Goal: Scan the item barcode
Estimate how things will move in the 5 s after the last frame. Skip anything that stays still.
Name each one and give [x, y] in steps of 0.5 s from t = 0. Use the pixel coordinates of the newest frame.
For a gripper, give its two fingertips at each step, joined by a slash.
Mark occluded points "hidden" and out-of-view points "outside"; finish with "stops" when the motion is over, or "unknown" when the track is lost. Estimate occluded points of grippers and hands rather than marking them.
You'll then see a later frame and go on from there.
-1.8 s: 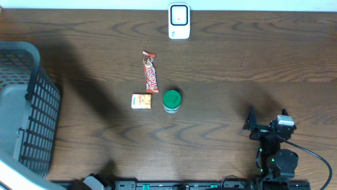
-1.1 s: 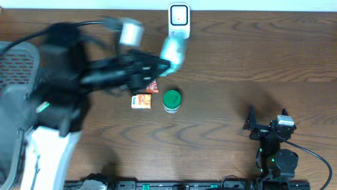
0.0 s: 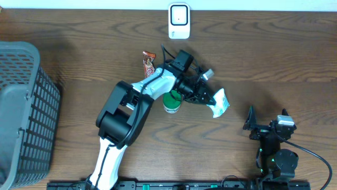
light blue wipes packet: [219, 103] [216, 103] [213, 102] [213, 102] [213, 102] [213, 102] [213, 102] [213, 102] [204, 104] [203, 109] [206, 112]
robot's left gripper: [214, 103]/[215, 102] [179, 82]/[191, 78] [138, 24]/[162, 24] [40, 47]/[75, 38] [27, 53]/[64, 43] outside/[27, 79] outside/[25, 82] stops
robot's right gripper: [252, 106]/[281, 108] [252, 106]/[281, 108] [251, 106]/[280, 108] [238, 114]/[260, 118] [254, 118]/[284, 122] [223, 108]/[241, 112] [228, 104]/[241, 116] [224, 95]/[237, 106] [215, 103]/[219, 107] [217, 110]/[217, 110] [220, 104]/[220, 104]

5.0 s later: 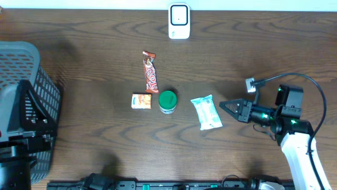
light blue wipes packet: [206, 112] [206, 112] [206, 112] [206, 112] [201, 102] stops
robot's left gripper: outside/[25, 82] outside/[25, 81] outside/[26, 81] outside/[26, 81] outside/[27, 81] outside/[27, 81] [65, 61]/[82, 58] [164, 68]/[165, 68] [178, 82]/[178, 82] [192, 86]/[192, 86] [193, 88]/[193, 88]
robot's right gripper: [220, 104]/[220, 104] [221, 119]/[235, 135] [216, 121]/[221, 142] [209, 117]/[214, 138] [206, 117]/[206, 117] [216, 125]/[216, 125] [222, 119]/[223, 120] [230, 123]/[231, 124] [223, 119]/[226, 121] [215, 113]/[217, 115] [209, 105]/[218, 116]

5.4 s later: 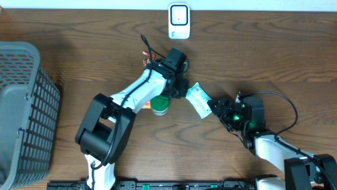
light blue wipes packet: [200, 100] [200, 100] [200, 100] [200, 100] [200, 101] [199, 102] [199, 103] [201, 108] [207, 121] [208, 118] [204, 91]
white jar with green lid: [160, 104] [152, 107] stops
robot's left gripper: [183, 93]/[183, 93] [163, 81]/[164, 81] [182, 80]/[183, 80] [187, 87]/[187, 87] [190, 90]/[190, 90] [190, 90]/[190, 90] [190, 91]/[191, 91] [190, 91]/[191, 91] [180, 71]/[194, 74] [121, 40]/[150, 45] [35, 40]/[76, 37]
robot's right gripper: [209, 105]/[218, 116] [209, 104]/[218, 116] [208, 104]/[218, 116] [208, 104]/[218, 116] [207, 102]/[217, 116] [200, 103]/[203, 109] [201, 108]/[203, 113] [203, 113]/[203, 113] [217, 132]/[217, 132] [213, 132]/[213, 132] [197, 116]/[197, 115]

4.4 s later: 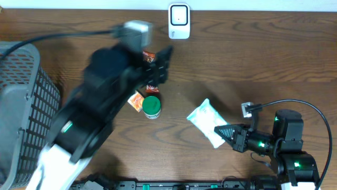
light blue wipes packet: [209, 123] [204, 97] [207, 63] [226, 13] [207, 9] [193, 20] [187, 25] [188, 28] [223, 25] [312, 6] [318, 70]
robot's left gripper: [140, 41]/[166, 47] [40, 40]/[78, 37] [20, 50]/[62, 41] [18, 51]/[61, 42] [18, 51]/[61, 42] [19, 52]/[62, 43] [20, 52]/[63, 43] [22, 52]/[65, 44] [20, 51]/[63, 42] outside/[31, 60] outside/[29, 62]
robot's right gripper: [216, 129]/[216, 129] [201, 127]/[201, 127] [218, 71]/[219, 71] [233, 21]/[233, 21] [207, 5]/[207, 5] [186, 28]/[186, 28] [189, 23]/[189, 22] [190, 32]/[190, 32] [202, 30]/[202, 30] [334, 49]/[334, 49] [330, 96]/[335, 97]

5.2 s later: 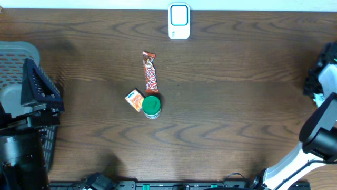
white jar with green lid: [152, 107] [152, 107] [152, 107] [152, 107] [152, 107] [155, 106] [173, 103] [190, 99] [201, 97] stops
robot's left gripper: outside/[29, 62] outside/[29, 62] outside/[24, 65] outside/[13, 73] outside/[7, 78] stops
robot's right gripper: [319, 91]/outside [205, 55]/[231, 45] [158, 83]/[183, 92] [153, 91]/[168, 114] [148, 96]/[159, 118] [147, 104]/[155, 120] [157, 107]/[167, 118] [189, 98]/[209, 103] [190, 91]/[215, 94] [188, 94]/[212, 93] [190, 101]/[212, 100]

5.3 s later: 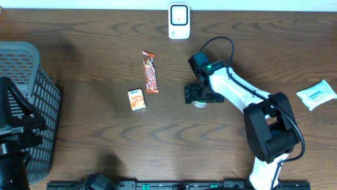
white jar with green lid: [201, 97] [199, 97] [199, 97] [199, 96] [198, 97] [197, 100] [196, 102] [186, 81] hidden hidden hidden
robot's right gripper: [189, 101]/[212, 100] [187, 98]/[207, 99] [188, 99]/[207, 98] [189, 99]/[205, 98] [193, 106]/[208, 106] [183, 102]/[199, 105] [183, 103]/[198, 108] [173, 79]/[187, 82] [181, 23]/[197, 23] [176, 4]/[192, 4] [168, 5]/[184, 3]

